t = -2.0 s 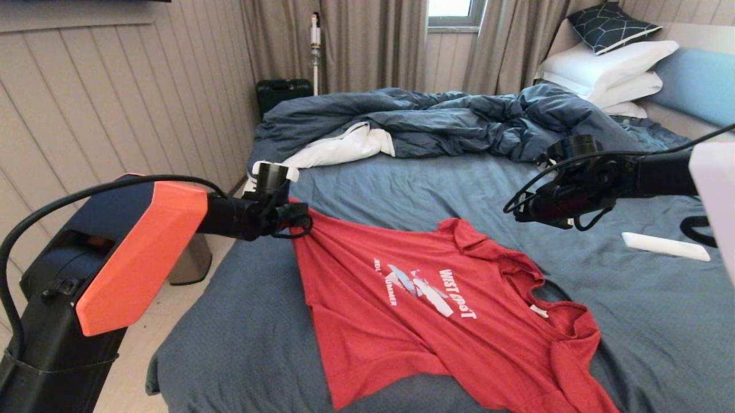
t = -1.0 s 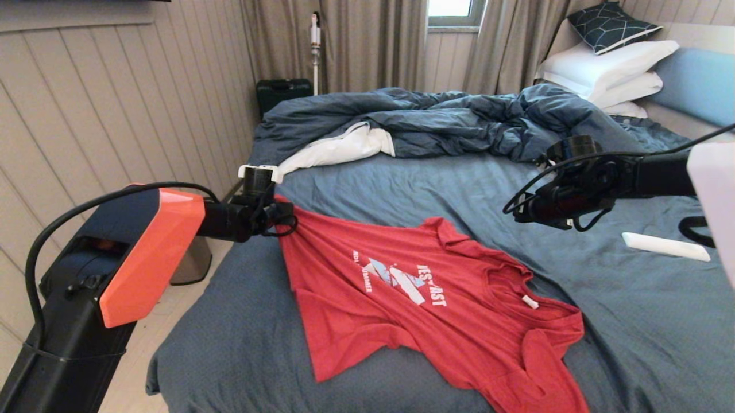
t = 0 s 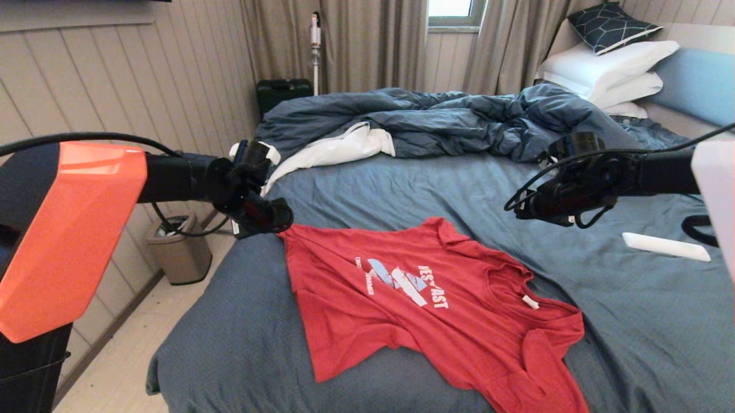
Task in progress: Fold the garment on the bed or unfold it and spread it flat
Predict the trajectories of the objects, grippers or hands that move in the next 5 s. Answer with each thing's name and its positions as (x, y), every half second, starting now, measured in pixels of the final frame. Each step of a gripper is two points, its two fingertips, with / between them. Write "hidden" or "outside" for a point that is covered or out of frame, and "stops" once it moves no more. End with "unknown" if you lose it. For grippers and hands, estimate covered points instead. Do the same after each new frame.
red T-shirt: (424, 306) (424, 306) (424, 306) (424, 306) (424, 306) (424, 307) (423, 308) (420, 312) (416, 318) (411, 324) (406, 328)
robot's left gripper: (269, 230)/(279, 228) (297, 267)/(298, 267) (301, 319)/(305, 318) (295, 358)/(334, 351) (292, 363)/(343, 353) (296, 353)/(349, 342) (310, 347)/(332, 342) (299, 368)/(300, 368) (276, 390)/(278, 390) (260, 409)/(262, 409) (240, 411)/(242, 411)

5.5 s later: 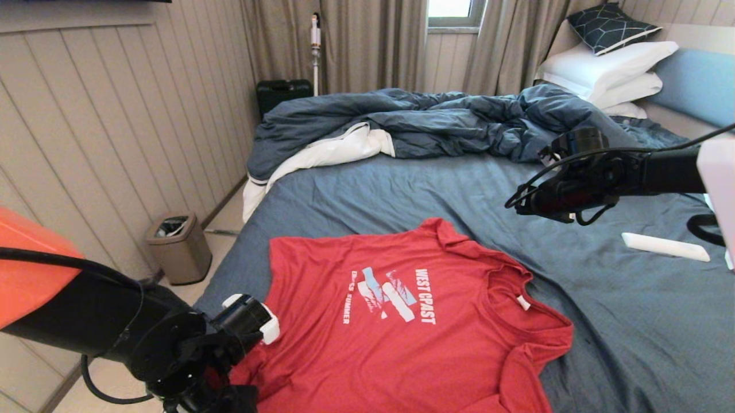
robot's left gripper: outside (229, 409)/(237, 409) (234, 372)/(277, 370) (278, 297)/(279, 297) (272, 276)/(273, 275) (270, 285)/(271, 285) (274, 293)/(275, 292) (276, 297)/(277, 297) stops
robot's right gripper: (520, 210)/(522, 210) (520, 210)/(521, 211) (520, 210)/(521, 210) (514, 214)/(515, 214) (484, 233)/(497, 234) (455, 232)/(487, 231) (451, 231)/(489, 228) (453, 242)/(480, 240) (465, 236)/(467, 236) (486, 205)/(488, 205) (487, 213)/(495, 213)

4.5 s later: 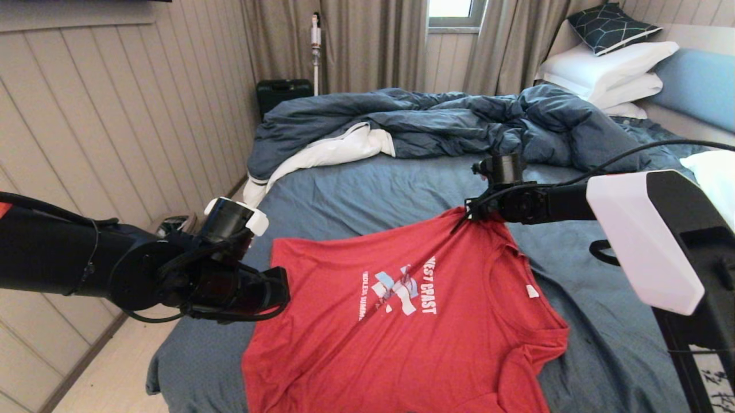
robot's left gripper: (277, 302)/(278, 301) (279, 301)/(280, 301) (278, 299)/(279, 298) (272, 292)/(273, 292) (272, 301)/(273, 301) (277, 308)/(279, 308) (281, 313)/(282, 312) (283, 317)/(284, 317) (289, 325)/(290, 324) (289, 322)/(290, 322) (275, 296)/(276, 296)
robot's right gripper: (484, 206)/(486, 206) (489, 213)/(494, 212) (483, 206)/(511, 204) (515, 229)/(521, 230) (577, 336)/(579, 336) (554, 339)/(556, 340) (505, 330)/(543, 337) (494, 348)/(548, 355) (521, 379)/(589, 387) (548, 352)/(622, 365) (564, 264)/(586, 268)

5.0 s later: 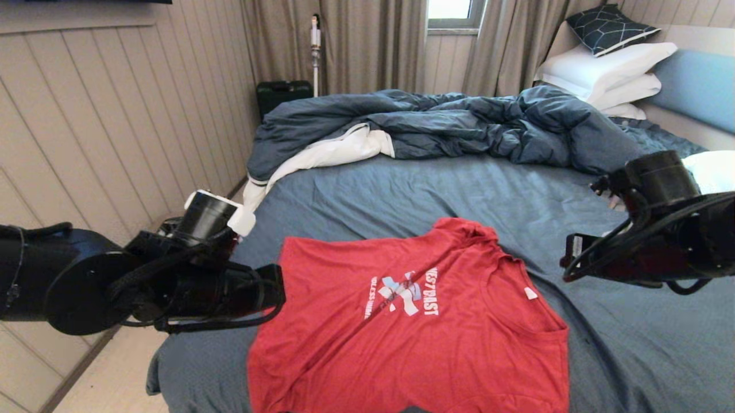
robot's left gripper: (275, 296)/(276, 296) (192, 245)/(193, 244) outside outside outside outside outside stops
robot's right gripper: (564, 264)/(586, 268) (631, 247)/(633, 247) outside outside outside outside stops

